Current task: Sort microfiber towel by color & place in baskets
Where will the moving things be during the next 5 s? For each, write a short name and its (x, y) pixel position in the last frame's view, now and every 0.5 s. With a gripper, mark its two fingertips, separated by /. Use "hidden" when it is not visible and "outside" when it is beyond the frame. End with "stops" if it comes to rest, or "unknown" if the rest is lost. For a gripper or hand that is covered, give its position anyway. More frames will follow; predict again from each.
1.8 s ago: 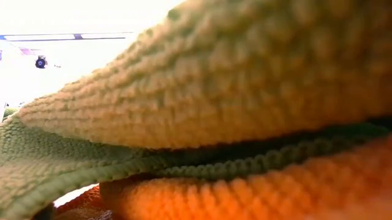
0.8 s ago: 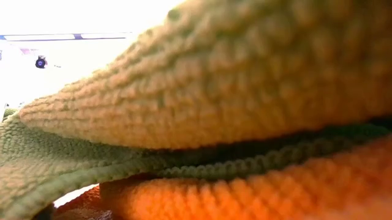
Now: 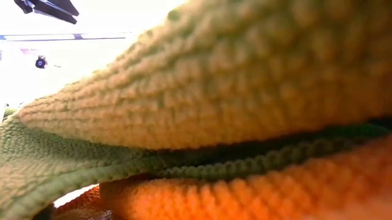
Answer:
robot's left gripper: (76, 21)/(78, 14) (78, 14)/(81, 7) (83, 6)/outside outside outside outside outside outside outside outside outside
robot's right gripper: (266, 61)/(269, 59) (289, 83)/(292, 79) (292, 106)/(295, 103) (309, 114)/(313, 112) (313, 124)/(317, 121) (313, 133)/(317, 131) (313, 141)/(316, 138) (311, 139)/(313, 139) (306, 131)/(306, 131) (290, 98)/(290, 98) (251, 54)/(251, 54)

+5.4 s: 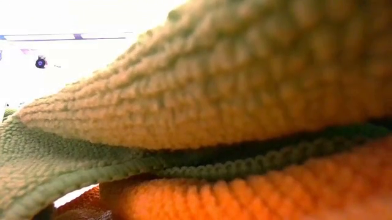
robot's right gripper: (223, 29)/(223, 29) (202, 17)/(202, 18) outside outside outside outside outside outside outside outside outside

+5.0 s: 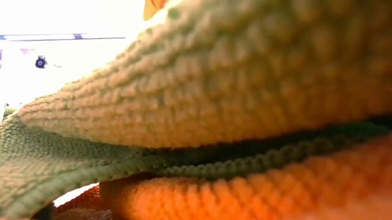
golden yellow microfiber towel: (165, 11) (163, 11) (146, 10) (94, 5) (50, 1) hidden hidden hidden hidden hidden hidden
robot's left gripper: outside outside outside outside outside outside outside outside outside outside (126, 28)/(131, 19)
robot's right gripper: outside (208, 23)/(213, 24) (223, 38)/(227, 38) (232, 56)/(236, 54) (241, 74)/(245, 72) (241, 74)/(244, 72) (240, 74)/(244, 72) (240, 74)/(244, 72) (239, 76)/(242, 75) (245, 56)/(248, 56) (246, 45)/(250, 46)

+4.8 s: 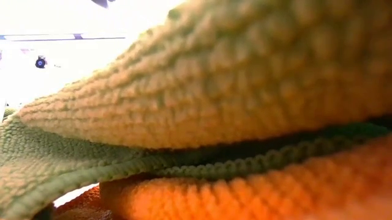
yellow microfiber towel: hidden hidden hidden hidden hidden hidden hidden hidden hidden (144, 76) (141, 58)
robot's left gripper: (111, 11)/(116, 3) (148, 43)/(152, 32) (164, 73)/(165, 63) (164, 100)/(164, 91) (164, 114)/(163, 107) (159, 133)/(159, 128) (159, 139)/(159, 135) (160, 138)/(159, 136) (159, 137)/(159, 137) (173, 72)/(173, 72) (161, 8)/(161, 8)
robot's right gripper: (247, 44)/(250, 45) (246, 47)/(250, 47) (249, 45)/(253, 46) (253, 47)/(257, 48) stops

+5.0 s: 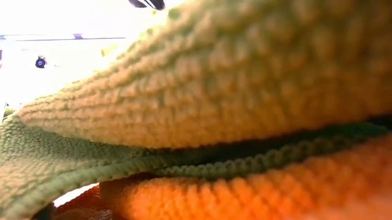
yellow microfiber towel: (141, 58) (134, 34) (104, 24) (57, 37) (23, 45) (9, 48) (11, 48) stops
robot's left gripper: (161, 8)/(161, 8) outside outside outside outside outside outside outside outside outside outside

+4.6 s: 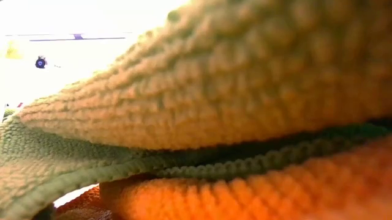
robot's right gripper: (255, 52)/(259, 53) (254, 52)/(259, 53) (255, 57)/(260, 57) (269, 75)/(273, 74) (264, 72)/(268, 72) (263, 72)/(267, 72) stops

